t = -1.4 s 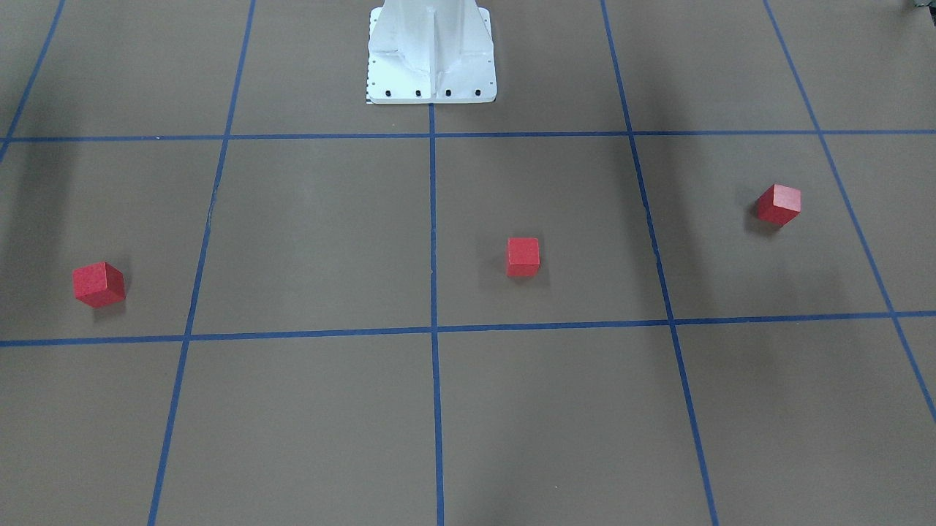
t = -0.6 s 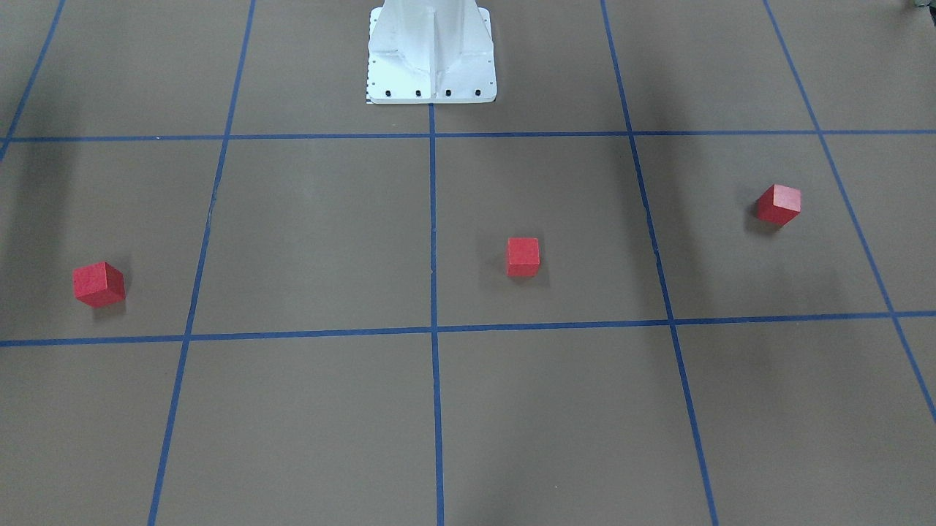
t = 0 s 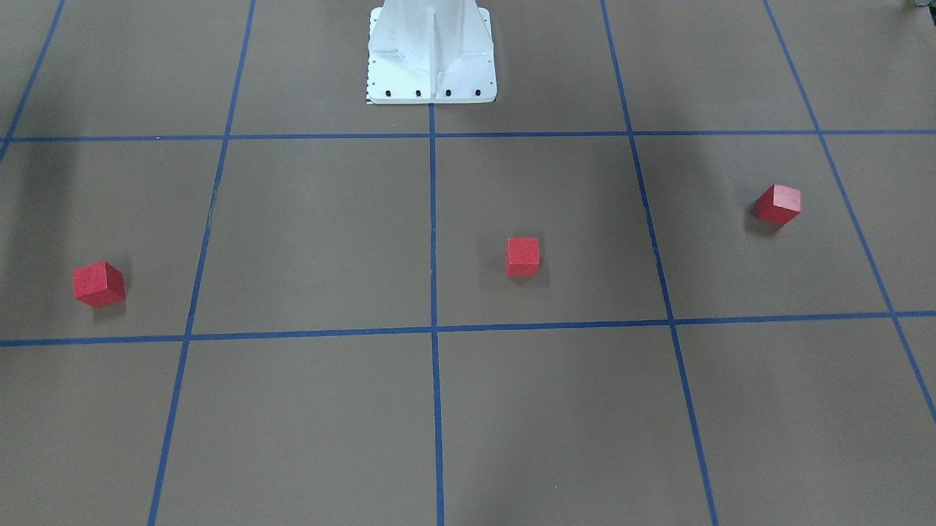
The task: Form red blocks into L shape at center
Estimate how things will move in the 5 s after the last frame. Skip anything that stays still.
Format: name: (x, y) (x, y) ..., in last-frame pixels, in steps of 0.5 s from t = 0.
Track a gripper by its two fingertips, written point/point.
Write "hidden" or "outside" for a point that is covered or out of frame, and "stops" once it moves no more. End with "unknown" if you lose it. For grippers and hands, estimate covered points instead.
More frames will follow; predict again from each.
red block: (522, 257) (522, 257) (522, 257) (522, 257) (522, 257) (521, 257) (508, 258) (494, 259) (472, 265) (440, 280) (440, 284)
robot's left gripper: outside (879, 237)/(817, 222) (678, 244)/(619, 239) (588, 247)/(535, 243) (553, 251)/(503, 246) (550, 257)/(501, 254) (550, 259)/(504, 257) (530, 258)/(501, 256) (481, 267)/(450, 266) (454, 279)/(423, 280) (455, 286)/(424, 286)

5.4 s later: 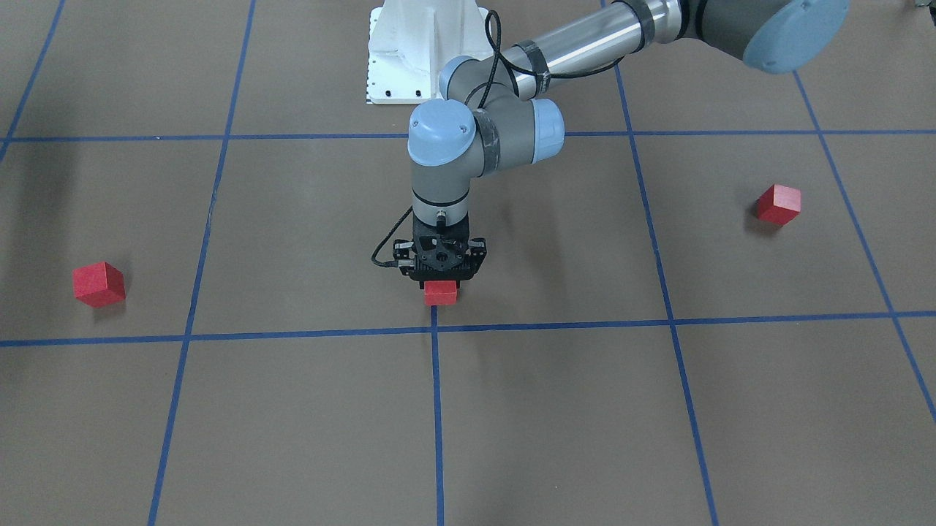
red block: (99, 285) (99, 285) (99, 285) (99, 285) (99, 285) (99, 285) (99, 285) (102, 284) (127, 272) (152, 260) (321, 216)
robot's left gripper: (454, 287)/(424, 288) (452, 285)/(422, 286) (452, 284)/(417, 284) (456, 280)/(404, 280) (492, 299)/(435, 299) (583, 319)/(522, 315) (595, 321)/(534, 317) (594, 320)/(533, 316) (599, 318)/(538, 313) (710, 303)/(649, 291) (823, 290)/(760, 274)
robot's right gripper: outside outside outside outside (33, 242)/outside (102, 252)/(42, 271) (114, 264)/(57, 282) (126, 267)/(72, 284) (125, 268)/(94, 279) (198, 241)/(165, 250) (349, 203)/(319, 211)

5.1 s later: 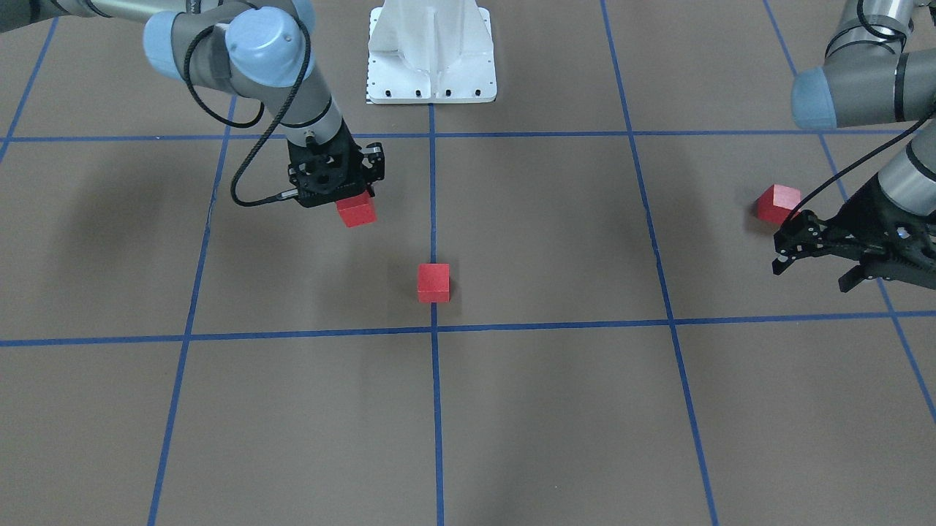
red block: (355, 207) (415, 209) (425, 225) (429, 243) (432, 249) stops
robot's left gripper: (836, 288)/(774, 271) (868, 281)/(805, 265) stops
robot's right gripper: (368, 196)/(339, 204) (430, 196)/(402, 202) (443, 212)/(415, 217) (443, 229)/(414, 233) (446, 238)/(417, 241) (449, 241)/(420, 244) (459, 240)/(409, 246) stops

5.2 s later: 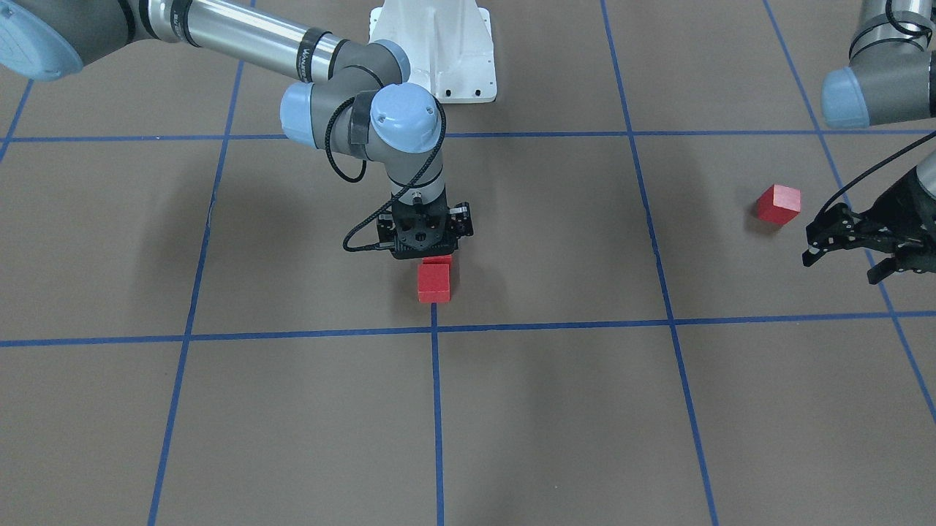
robot's left gripper: (868, 279)/(807, 262) (868, 279)/(807, 262) (868, 279)/(807, 262) (868, 279)/(807, 262) (874, 268)/(813, 253) (881, 232)/(825, 220) (844, 216)/(793, 206) (814, 207)/(765, 198) (808, 207)/(760, 198) (805, 208)/(761, 200) (786, 207)/(759, 201)
robot's right gripper: (455, 247)/(406, 252) (447, 251)/(414, 254) (446, 252)/(417, 255) (457, 248)/(406, 253) (449, 262)/(396, 266) (388, 299)/(330, 303) (326, 321)/(265, 325) (315, 324)/(253, 329) stops

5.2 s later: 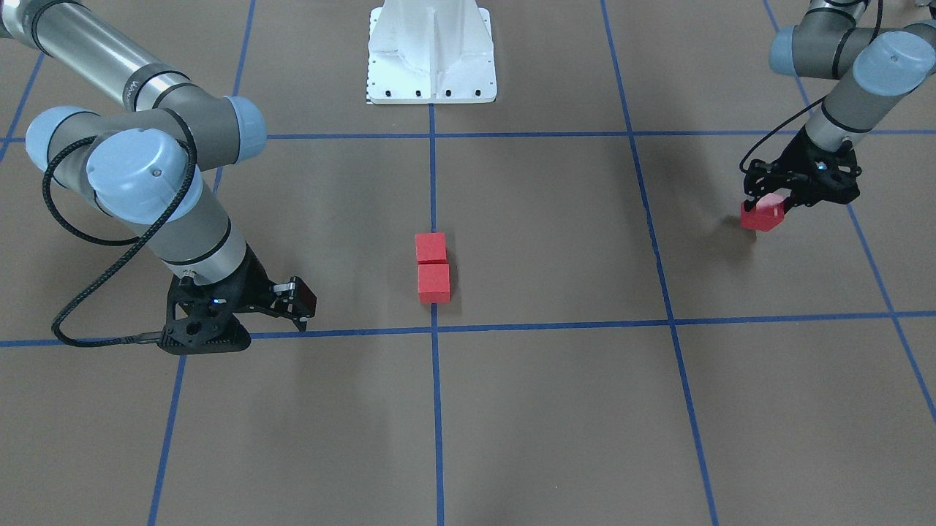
red block: (763, 212) (692, 226) (620, 241) (572, 254) (530, 267) (488, 280) (476, 283) (474, 281) stops
robot's left gripper: (775, 214)/(747, 208) (732, 245)/(702, 248) (636, 237)/(613, 255) (562, 251)/(552, 277) (506, 277)/(501, 306) (481, 273)/(477, 302) (477, 268)/(472, 296) (476, 267)/(471, 295) stops
robot's right gripper: (302, 327)/(239, 331) (233, 327)/(168, 336) (163, 312)/(96, 326) (136, 289)/(70, 307) stops

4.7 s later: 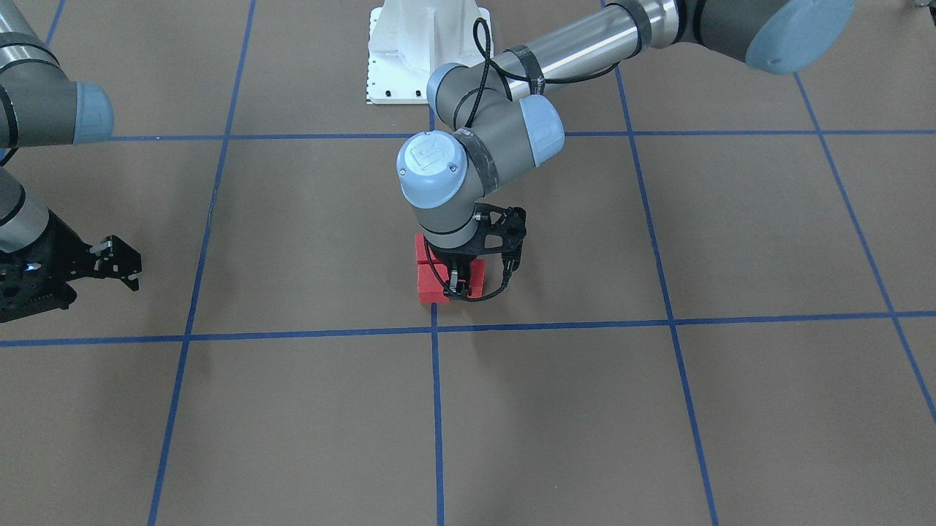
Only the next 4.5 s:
robot's left gripper: (470, 266)/(466, 293) (469, 265)/(464, 293) (468, 266)/(463, 293) (469, 267)/(464, 295) (468, 268)/(464, 295) (467, 268)/(462, 296) (466, 265)/(460, 299) (474, 259)/(466, 307) (511, 260)/(498, 311) (646, 304)/(611, 350)
robot's right gripper: (135, 287)/(70, 305) (134, 287)/(70, 305) (134, 287)/(69, 304) (135, 287)/(70, 305) (134, 288)/(69, 305) (134, 288)/(69, 305) (135, 288)/(70, 305) (137, 289)/(72, 306) (135, 290)/(70, 306) (100, 301)/(32, 313)

